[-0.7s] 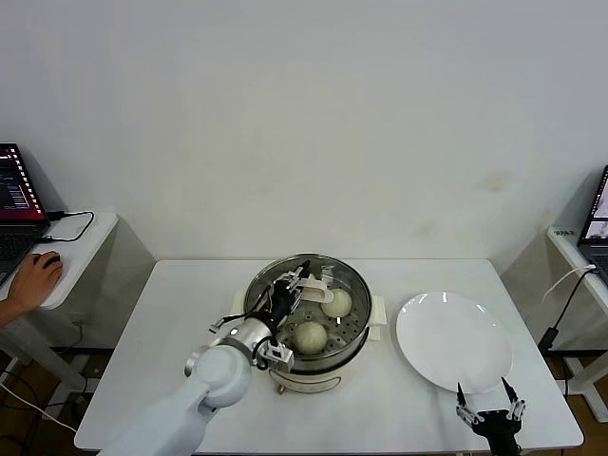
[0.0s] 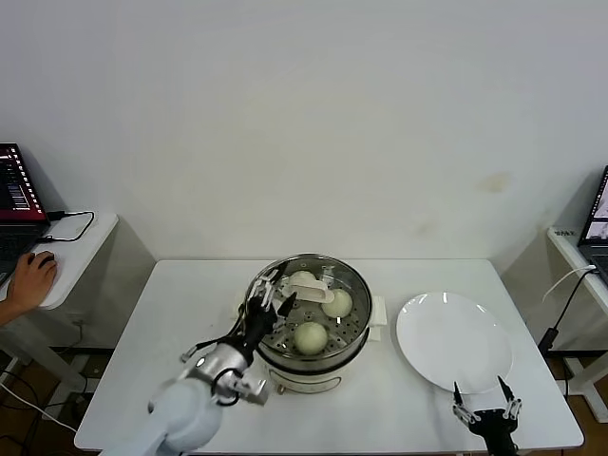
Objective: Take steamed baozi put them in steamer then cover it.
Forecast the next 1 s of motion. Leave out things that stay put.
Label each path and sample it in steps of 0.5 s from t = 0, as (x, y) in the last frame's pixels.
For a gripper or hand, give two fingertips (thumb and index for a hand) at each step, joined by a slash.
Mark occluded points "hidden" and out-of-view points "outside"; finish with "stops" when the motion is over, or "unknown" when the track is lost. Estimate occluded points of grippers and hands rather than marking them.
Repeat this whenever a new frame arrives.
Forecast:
human hand: (24, 255)/(33, 253) (24, 255)/(35, 252) (11, 242)/(28, 240)
robot's left gripper: (288, 260)/(298, 290) (229, 286)/(269, 312) (171, 356)/(218, 359)
robot's right gripper: (499, 377)/(457, 381) (488, 370)/(447, 375) (470, 372)/(429, 380)

